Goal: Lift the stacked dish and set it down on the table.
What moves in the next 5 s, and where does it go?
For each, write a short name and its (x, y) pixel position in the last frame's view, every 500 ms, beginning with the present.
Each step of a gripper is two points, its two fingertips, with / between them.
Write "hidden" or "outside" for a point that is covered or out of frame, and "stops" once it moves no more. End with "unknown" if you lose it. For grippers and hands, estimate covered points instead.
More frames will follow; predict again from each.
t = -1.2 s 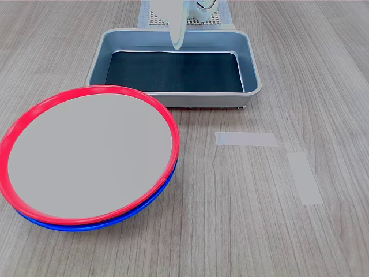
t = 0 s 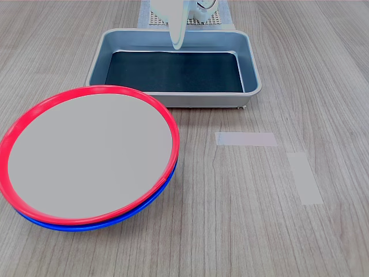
red-rimmed dish: (89, 155) (89, 155) (89, 155) (89, 155) (87, 158) (86, 162) (83, 162) (78, 161) (106, 140) (277, 121) (277, 138)
blue-rimmed dish: (89, 163) (89, 163) (89, 163) (89, 163) (88, 167) stops
white robot gripper: (175, 45)/(178, 49) (153, 62)/(156, 62) (131, 79)/(135, 75) (110, 96)/(114, 88) (102, 101)/(108, 96) (95, 106)/(102, 104) (90, 116)/(97, 114) (88, 130)/(93, 127) (105, 90)/(110, 89) (235, 72)/(227, 73) (237, 93)/(226, 92)

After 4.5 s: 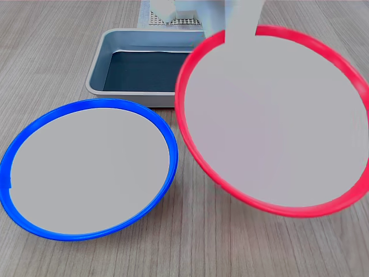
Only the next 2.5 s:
red-rimmed dish: (277, 121) (277, 138) (276, 155) (276, 165) stops
white robot gripper: (235, 72)/(227, 73) (237, 93)/(226, 92) (239, 114)/(226, 112) (226, 93)/(216, 92) (195, 29)/(195, 32) (179, 45)/(180, 49)

